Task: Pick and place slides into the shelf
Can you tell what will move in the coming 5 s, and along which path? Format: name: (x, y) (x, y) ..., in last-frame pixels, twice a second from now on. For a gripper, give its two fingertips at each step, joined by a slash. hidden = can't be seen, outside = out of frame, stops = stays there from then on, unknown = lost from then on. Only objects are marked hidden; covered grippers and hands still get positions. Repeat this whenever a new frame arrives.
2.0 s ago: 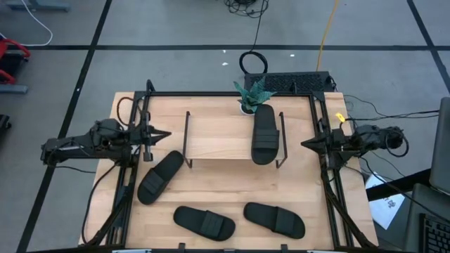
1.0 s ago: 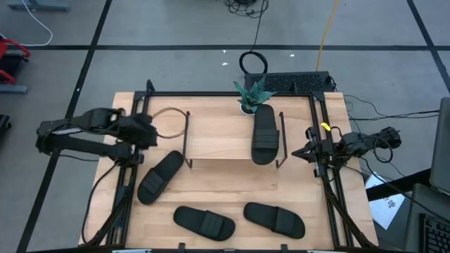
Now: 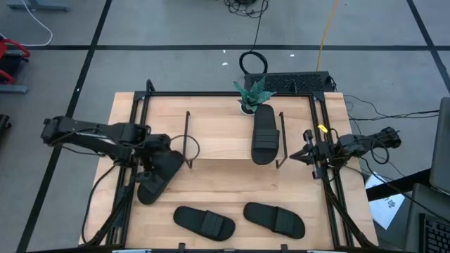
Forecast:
black slide sandal: (160, 178) (160, 178) (160, 178) (160, 178) (155, 181) (153, 172) (163, 152) (200, 136) (214, 130) (216, 129) (210, 136)
black slide sandal: (265, 136) (265, 136) (265, 136) (265, 136) (265, 136) (265, 136) (265, 136) (265, 136) (265, 136) (265, 136) (258, 143)
wooden shelf with metal legs: (235, 138) (235, 138) (235, 138) (235, 138) (235, 138) (235, 138) (235, 138) (235, 138) (235, 138) (235, 138) (228, 145)
robot's left gripper: (160, 171)/(156, 182) (161, 171)/(157, 182) (159, 174)/(155, 184) (160, 177)/(157, 187) (156, 184)/(156, 185) (155, 183)/(155, 183) (167, 166)/(167, 166) (199, 149)/(199, 149) (216, 137)/(216, 137) stops

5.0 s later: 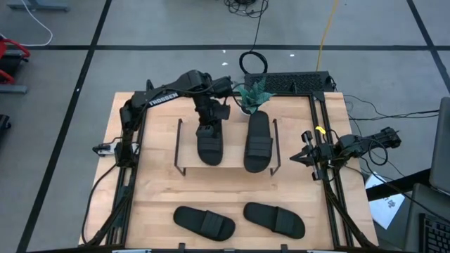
robot's left gripper: (214, 137)/(214, 137) (216, 134)/(215, 137) (216, 133)/(215, 140) (207, 121)/(204, 130) (199, 136)/(199, 136) (189, 145)/(189, 145) (192, 150)/(192, 150) (196, 155)/(196, 155) (192, 153)/(192, 153) (177, 129)/(177, 129) (167, 144)/(167, 144)

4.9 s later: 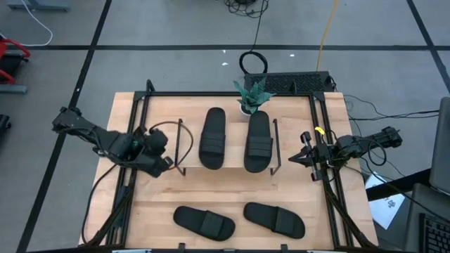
robot's left gripper: (167, 142)/(167, 142) (176, 154)/(176, 154) (179, 158)/(179, 158) (170, 153)/(170, 153) (178, 137)/(178, 137) (204, 167)/(204, 167) (203, 139)/(203, 139) (179, 135)/(179, 135) (175, 146)/(175, 146) stops

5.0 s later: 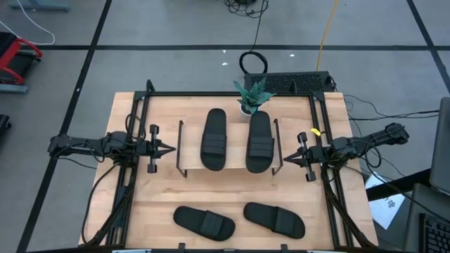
robot's left gripper: (176, 148)/(176, 149) (176, 144)/(176, 145) (177, 145)/(177, 146) (177, 145)/(177, 146) (177, 145)/(177, 146) (177, 145)/(177, 145) (177, 145)/(177, 145) (176, 140)/(176, 140) stops
robot's right gripper: (283, 160)/(283, 160) (286, 165)/(285, 164) (295, 198)/(295, 198) (305, 223)/(305, 223) (298, 226)/(298, 226) (293, 224)/(293, 224) (295, 225)/(295, 225) (300, 219)/(300, 219) (301, 220)/(301, 219) (299, 221)/(295, 212) (293, 217)/(291, 207)

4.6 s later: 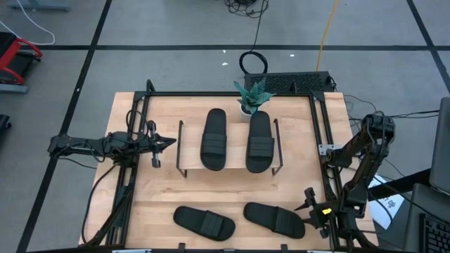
black slide sandal: (275, 220) (273, 220) (271, 220) (269, 215) (266, 210) (264, 204) (263, 195) (261, 186) (259, 177) (256, 177) (252, 176)
robot's right gripper: (298, 222)/(295, 211) (293, 218)/(290, 207) (286, 219)/(284, 208) (280, 214)/(279, 207) (276, 210)/(276, 210) (277, 197)/(277, 197) (273, 189)/(273, 189) (271, 183)/(271, 183) (273, 179)/(273, 179) (271, 177)/(271, 177) (261, 179)/(264, 178)

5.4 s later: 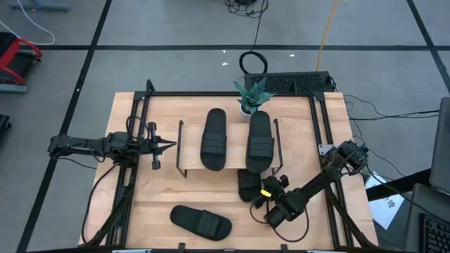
black slide sandal: (250, 176) (249, 181) (248, 184) (248, 184) (248, 184) (248, 184) (248, 184) (248, 181) (247, 176) (247, 167) (247, 164)
robot's right gripper: (256, 187)/(262, 183) (256, 194)/(262, 188) (253, 197)/(261, 187) (255, 200)/(260, 189) (251, 207)/(251, 203) (249, 220)/(249, 220) (248, 214)/(248, 214) (246, 217)/(246, 217) (243, 205)/(243, 205) (242, 191)/(242, 191) (242, 207)/(242, 207)

